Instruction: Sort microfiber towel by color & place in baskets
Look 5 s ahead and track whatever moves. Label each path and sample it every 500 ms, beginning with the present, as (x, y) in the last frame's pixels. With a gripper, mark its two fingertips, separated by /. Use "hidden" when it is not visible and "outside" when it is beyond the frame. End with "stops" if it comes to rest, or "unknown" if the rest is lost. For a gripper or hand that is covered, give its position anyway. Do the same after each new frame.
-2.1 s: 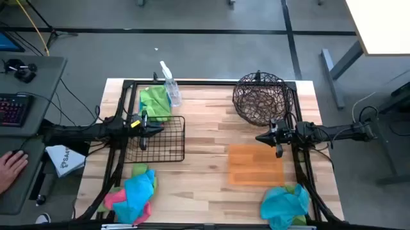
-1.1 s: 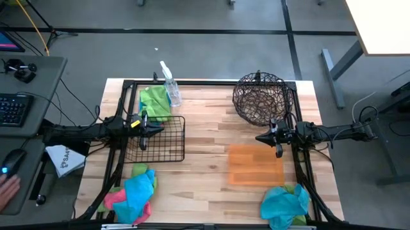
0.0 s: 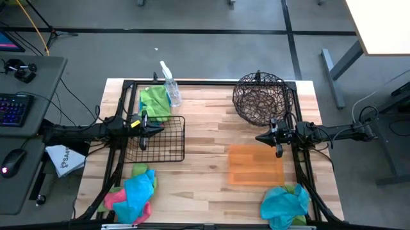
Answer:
green microfiber towel: (155, 103) (155, 103) (155, 103) (155, 103) (155, 103) (155, 104) (155, 104) (157, 101) (163, 93) (196, 110) (240, 148)
robot's left gripper: (164, 129)/(164, 129) (164, 129)/(164, 129) (153, 114)/(153, 114) (161, 100)/(166, 105) (147, 106)/(156, 110) (146, 110)/(155, 113) (150, 114)/(154, 116) (156, 95)/(156, 95) (158, 66)/(158, 66) (200, 83)/(200, 83) (256, 136)/(256, 136)

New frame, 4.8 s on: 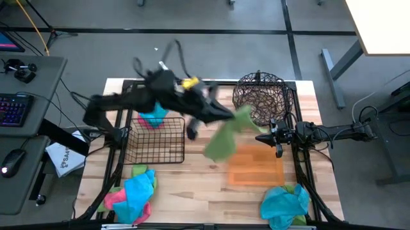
green microfiber towel: (229, 134) (256, 169) (261, 165) (260, 169) (252, 167) stops
robot's left gripper: (237, 119)/(237, 119) (273, 135)/(273, 135) (275, 140)/(275, 140) (267, 160)/(267, 160) (256, 153)/(256, 153) (248, 156)/(248, 162) (238, 151)/(238, 163) (217, 161)/(215, 172) (222, 164)/(219, 175) (224, 169)/(221, 179) (230, 172)/(230, 172)

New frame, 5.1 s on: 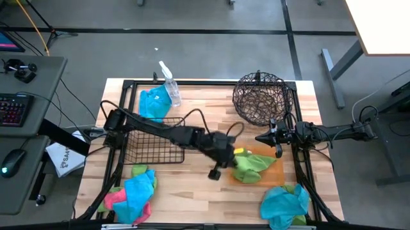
robot's left gripper: (238, 168)/(238, 168) (244, 171)/(244, 171) (243, 165)/(242, 171) (242, 155)/(240, 166) (221, 125)/(221, 137) (151, 106)/(160, 111) (140, 103)/(150, 108) (142, 102)/(152, 107) (138, 115)/(148, 118) (145, 112)/(147, 113) (143, 111)/(148, 112)

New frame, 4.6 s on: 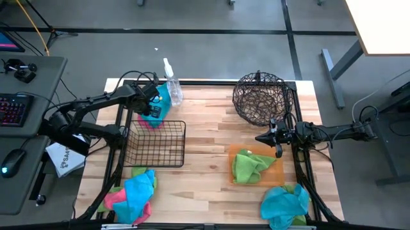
blue microfiber towel: (156, 105) (156, 105) (156, 105) (150, 111) (141, 119) (140, 129) (149, 140) (155, 147) (156, 149) stops
robot's left gripper: (146, 112)/(146, 112) (143, 111)/(149, 113) (147, 112)/(148, 112) (144, 83)/(144, 83) (135, 94)/(135, 94) (140, 122)/(140, 122) (147, 136)/(147, 136) (148, 138)/(148, 139) (150, 149)/(151, 157) (146, 190)/(147, 201) (143, 185)/(145, 197)

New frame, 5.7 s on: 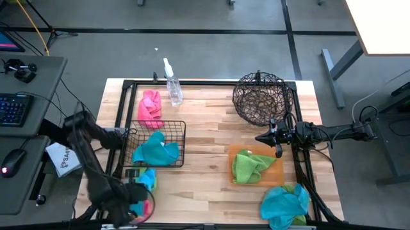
blue microfiber towel: (136, 194) (146, 171) (156, 148) (158, 144) (159, 147) stops
robot's left gripper: (141, 191)/(141, 192) (153, 146)/(153, 146) (153, 129)/(153, 129) (142, 149)/(142, 149) (152, 126)/(152, 126) (147, 141)/(147, 141) (144, 142)/(146, 146) (164, 131)/(165, 140) (199, 118)/(200, 125) (206, 104)/(208, 110) (196, 91)/(198, 98)
robot's right gripper: (255, 139)/(255, 139) (255, 139)/(255, 139) (255, 139)/(255, 139) (255, 139)/(255, 139) (255, 139)/(255, 139) (255, 139)/(255, 139) (255, 139)/(255, 139) (255, 139)/(255, 139) (255, 139)/(255, 139) (265, 112)/(265, 112) (257, 117)/(257, 117)

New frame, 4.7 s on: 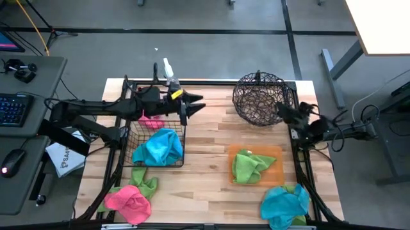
blue microfiber towel: (284, 206) (284, 206) (284, 206) (284, 206) (284, 206) (284, 206) (277, 204) (208, 123) (200, 152) (209, 133) (208, 135)
robot's left gripper: (203, 97)/(205, 104) (190, 95)/(192, 102) (184, 104)/(186, 112) (184, 106)/(185, 114) (184, 106)/(185, 114) (185, 105)/(185, 113) (162, 79)/(160, 90) (179, 97)/(176, 105) (199, 118)/(192, 125) (210, 124)/(201, 130) (212, 127)/(205, 132)
robot's right gripper: (276, 103)/(276, 103) (250, 135)/(249, 133) (281, 181)/(285, 175) (300, 198)/(307, 193) (297, 196)/(304, 191) (298, 193)/(301, 190) (281, 178)/(281, 178) (215, 134)/(215, 134) (204, 126)/(204, 126) (201, 112)/(201, 112) (201, 100)/(201, 100)

